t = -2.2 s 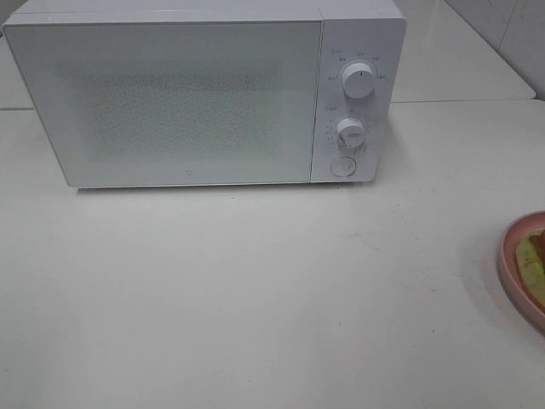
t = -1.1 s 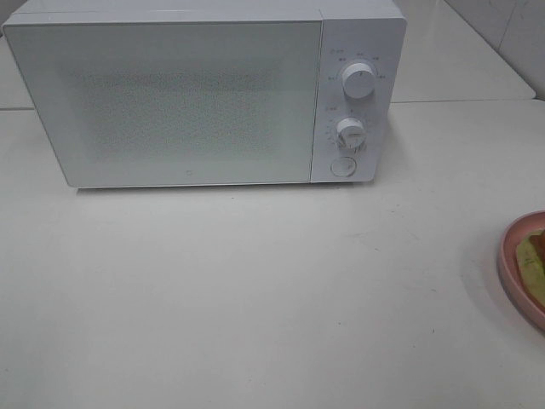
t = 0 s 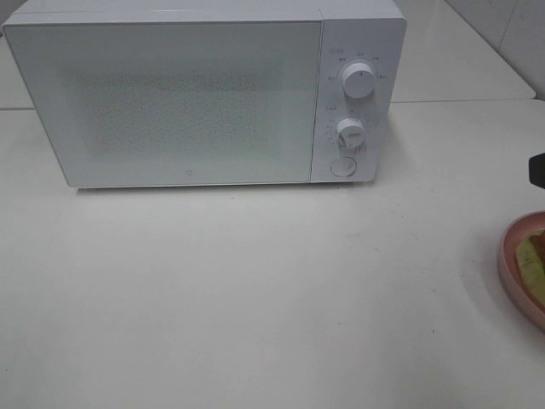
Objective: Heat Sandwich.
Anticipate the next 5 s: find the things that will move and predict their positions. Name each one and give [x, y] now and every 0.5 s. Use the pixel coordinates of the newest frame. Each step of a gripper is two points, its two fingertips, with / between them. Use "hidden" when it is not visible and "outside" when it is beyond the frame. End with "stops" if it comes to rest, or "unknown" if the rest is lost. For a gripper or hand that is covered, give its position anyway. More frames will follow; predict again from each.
black robot gripper: [530, 177]/[530, 162] [469, 147]/[470, 132] [424, 148]/[425, 132] [369, 174]/[374, 153] [333, 186]/[348, 162] [322, 186]/[340, 165] [326, 177]/[338, 158] [345, 172]/[348, 158] [356, 177]/[356, 169] [356, 185]/[356, 177] [353, 185]/[353, 177]

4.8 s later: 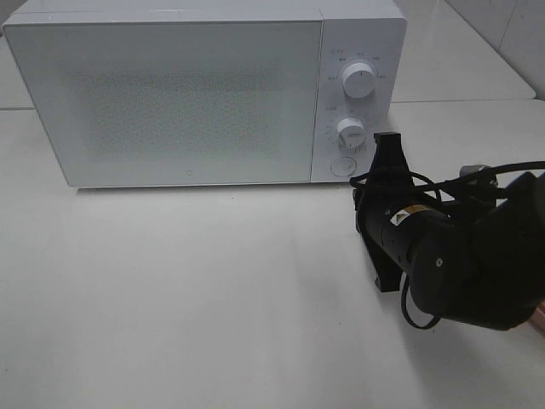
white microwave door: [173, 104] [173, 104] [173, 104] [173, 104] [173, 104] [150, 133] [127, 163] [109, 181] [104, 184] stops
black robot gripper: [355, 190]/[355, 182] [351, 177]/[351, 170] [348, 175]/[348, 168] [346, 172]/[346, 166] [343, 170]/[343, 164] [342, 169]/[342, 163] [342, 169]/[342, 163] [342, 168]/[342, 162] [344, 173]/[344, 167] [346, 185]/[347, 178] [345, 215]/[350, 205]

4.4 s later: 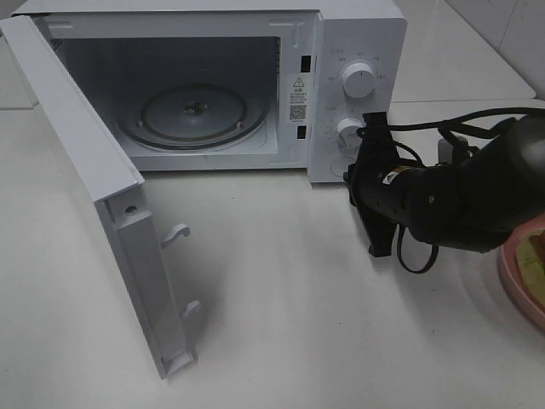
black robot gripper: [347, 179]/[347, 172] [345, 209]/[350, 200] [344, 239]/[353, 227] [364, 260]/[386, 245] [397, 276]/[439, 256] [443, 275]/[492, 255] [468, 280]/[524, 259] [461, 293]/[526, 270] [454, 306]/[528, 282] [494, 296]/[524, 280] [512, 295]/[526, 282]

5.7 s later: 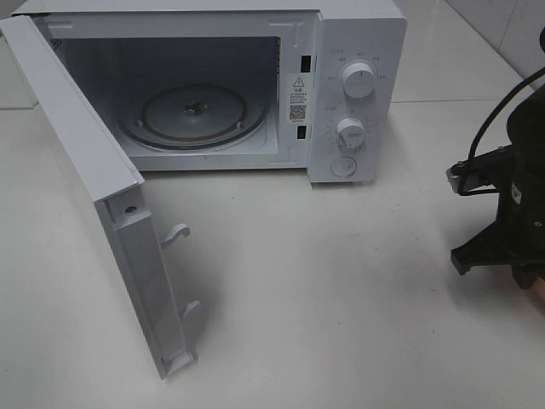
pink plate with sandwich: [543, 252] [543, 235] [543, 228] [543, 228] [526, 225] [475, 213] [414, 196] [367, 191] [328, 205] [314, 213] [323, 207]
black robot gripper: [525, 287]/[536, 273] [531, 276]/[541, 262] [529, 281]/[539, 264] [512, 270]/[520, 253] [493, 260]/[498, 243] [462, 248]/[466, 230] [431, 236]/[434, 218] [409, 232]/[412, 215] [386, 241]/[388, 223] [382, 241]/[384, 223] [394, 231]/[395, 214]

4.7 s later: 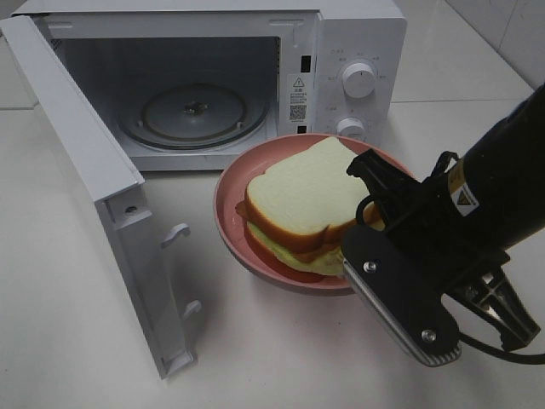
pink plate with sandwich: [317, 211] [327, 204] [330, 195] [298, 183] [256, 168] [239, 156] [221, 143] [205, 138] [198, 129] [196, 118] [195, 106]
black robot gripper: [387, 238]/[388, 220] [398, 227]/[399, 210] [401, 216]/[402, 199] [365, 202]/[366, 185] [320, 187]/[321, 170] [296, 176]/[297, 160] [272, 165]/[272, 150] [245, 160]/[246, 145] [228, 150]/[229, 136] [217, 138]/[218, 125] [211, 127]/[211, 115]

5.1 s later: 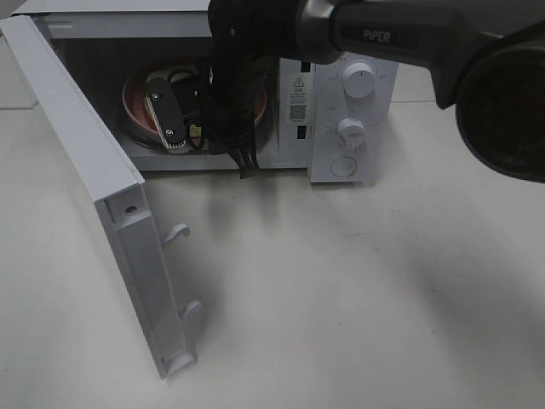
pink plate with sandwich: [194, 103] [190, 107] [190, 114] stops
black robot gripper: [209, 124]/[209, 112] [205, 128]/[205, 116] [214, 148]/[204, 107] [225, 162]/[215, 107] [252, 183]/[246, 118] [280, 204]/[277, 130] [312, 224]/[313, 143] [357, 250]/[378, 167] [430, 291]/[473, 217] outside outside

